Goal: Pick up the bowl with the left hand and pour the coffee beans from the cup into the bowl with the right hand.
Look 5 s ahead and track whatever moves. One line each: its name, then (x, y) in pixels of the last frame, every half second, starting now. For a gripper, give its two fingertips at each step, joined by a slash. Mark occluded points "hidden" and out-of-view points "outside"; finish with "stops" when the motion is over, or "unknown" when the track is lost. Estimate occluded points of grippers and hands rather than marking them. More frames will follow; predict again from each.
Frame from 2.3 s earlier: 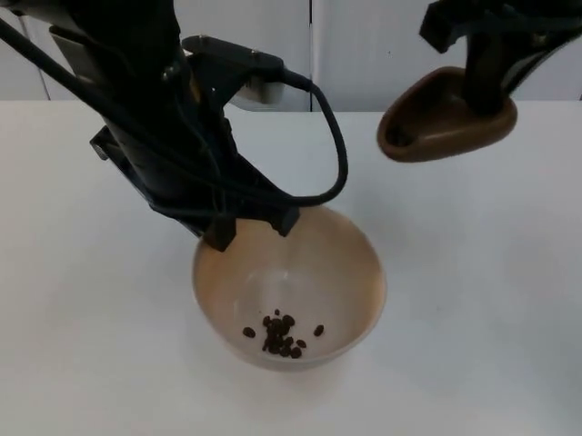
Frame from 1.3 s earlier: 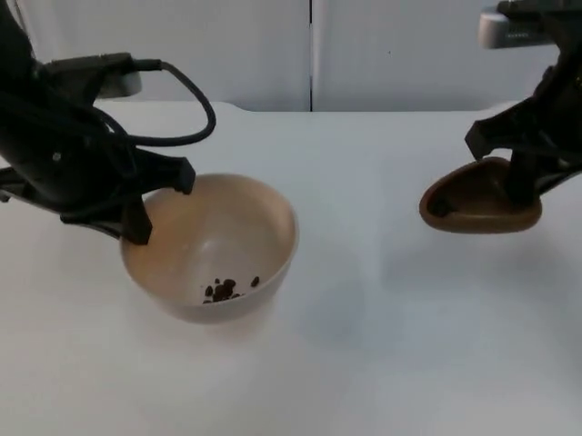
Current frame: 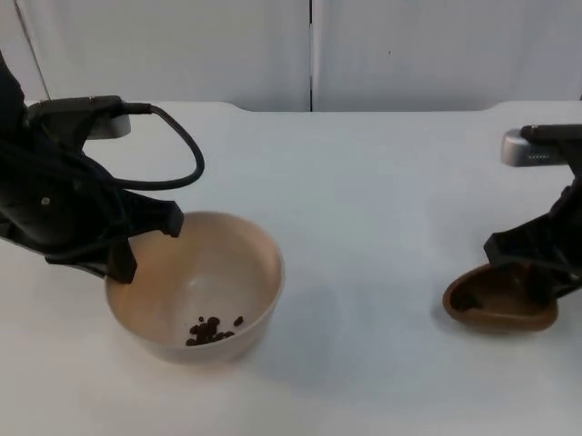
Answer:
beige bowl: (195, 288) (193, 294) (192, 300) (191, 304) stops
brown triangular cup: (500, 297) (500, 303) (499, 309) (498, 314) stops
robot's left gripper: (125, 275)/(126, 275) (123, 289)/(124, 289) (123, 289)/(124, 289) (110, 289)/(137, 289) (92, 274)/(155, 275) (60, 134)/(131, 132) outside outside outside stops
robot's right gripper: (536, 292)/(547, 291) (533, 307)/(544, 306) (533, 308)/(544, 307) (525, 309)/(551, 307) (512, 299)/(564, 297) (556, 165)/outside outside stops

